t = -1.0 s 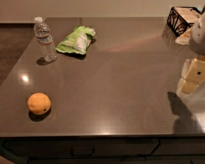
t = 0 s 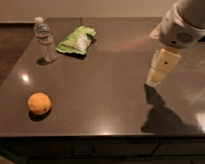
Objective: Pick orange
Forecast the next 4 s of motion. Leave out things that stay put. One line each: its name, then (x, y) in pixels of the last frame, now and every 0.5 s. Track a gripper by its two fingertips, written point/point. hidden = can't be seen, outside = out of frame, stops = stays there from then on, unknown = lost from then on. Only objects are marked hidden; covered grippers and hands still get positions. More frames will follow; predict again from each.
orange: (39, 104) (39, 104) (39, 104) (39, 104) (39, 104) (39, 104) (40, 100) (42, 94) (44, 88)
robot gripper: (151, 84)/(151, 35) (122, 88)/(122, 41) (95, 97)/(97, 49) (73, 111)/(73, 62) (57, 120)/(56, 71) (47, 125)/(45, 76) (43, 119)/(42, 78) (43, 109)/(43, 78) (42, 99)/(44, 78)

